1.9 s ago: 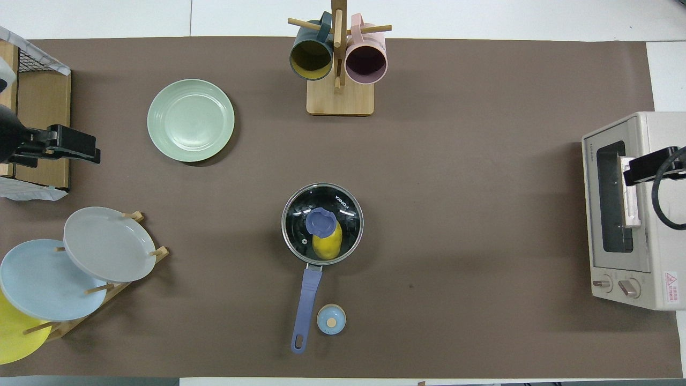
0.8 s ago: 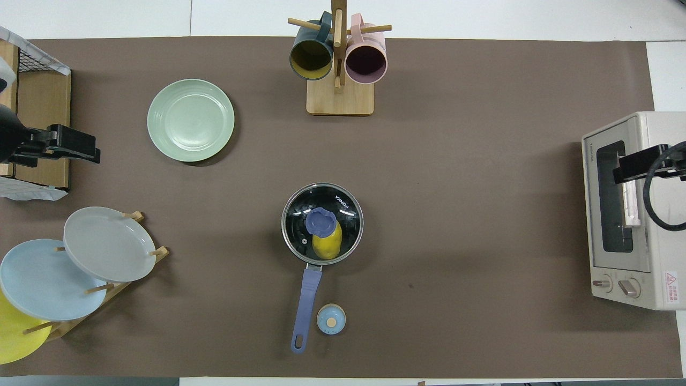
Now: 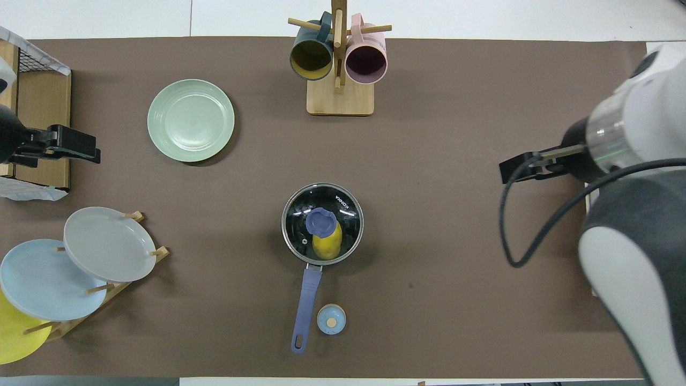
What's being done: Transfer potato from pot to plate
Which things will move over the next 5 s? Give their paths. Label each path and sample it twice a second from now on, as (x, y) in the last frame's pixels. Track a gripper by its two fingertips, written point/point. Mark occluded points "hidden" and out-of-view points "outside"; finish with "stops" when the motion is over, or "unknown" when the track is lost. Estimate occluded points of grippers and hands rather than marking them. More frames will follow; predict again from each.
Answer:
glass lid with blue knob: (323, 223) (323, 223) (323, 223) (323, 223) (323, 223) (323, 223) (323, 221) (383, 179) (486, 172) (510, 177) (522, 188)
robot's left gripper: (92, 155)/(33, 159) (92, 155)/(33, 159) (92, 155)/(33, 159) (92, 155)/(33, 159) (92, 155)/(33, 159) (92, 155)/(33, 159) (92, 155)/(33, 159) (131, 163)/(72, 164) (297, 218)/(247, 223) (339, 233)/(298, 236) (345, 236)/(306, 240)
robot's right gripper: (568, 166)/(509, 176) (400, 183)/(349, 188) (355, 197)/(307, 204) (341, 219)/(297, 228) (342, 215)/(300, 227) (339, 216)/(306, 227) (336, 216)/(308, 225) (397, 170)/(366, 179) (510, 157)/(481, 169) (541, 171)/(515, 181) (544, 178)/(519, 188)

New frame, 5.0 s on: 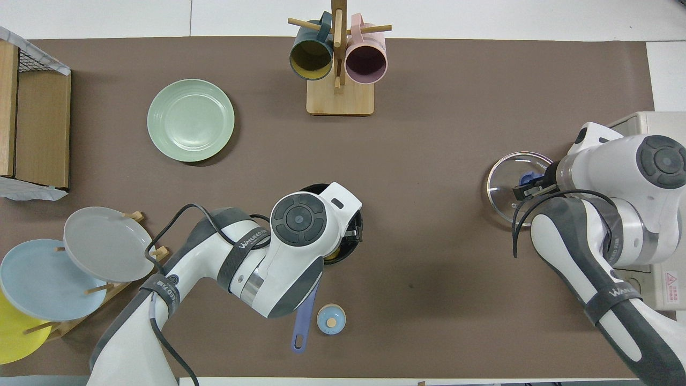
yellow potato: (327, 238) (327, 238) (327, 238) (326, 236) (301, 211) (215, 153) (176, 119) (182, 122) (189, 130) stops
robot's left gripper: (345, 236)/(306, 240) (347, 237)/(309, 242) (345, 237)/(312, 241) (341, 236)/(316, 240) (320, 212)/(292, 218) (221, 137)/(191, 145) (179, 110)/(152, 116) (192, 120)/(168, 125) (196, 127)/(171, 132) (166, 102)/(124, 111) (82, 143)/(24, 155)
robot's right gripper: (545, 179)/(520, 189) (545, 183)/(519, 194) (562, 172)/(523, 187) (626, 152)/(571, 163) (665, 160)/(605, 166) (669, 160)/(608, 167) outside/(625, 171) stops

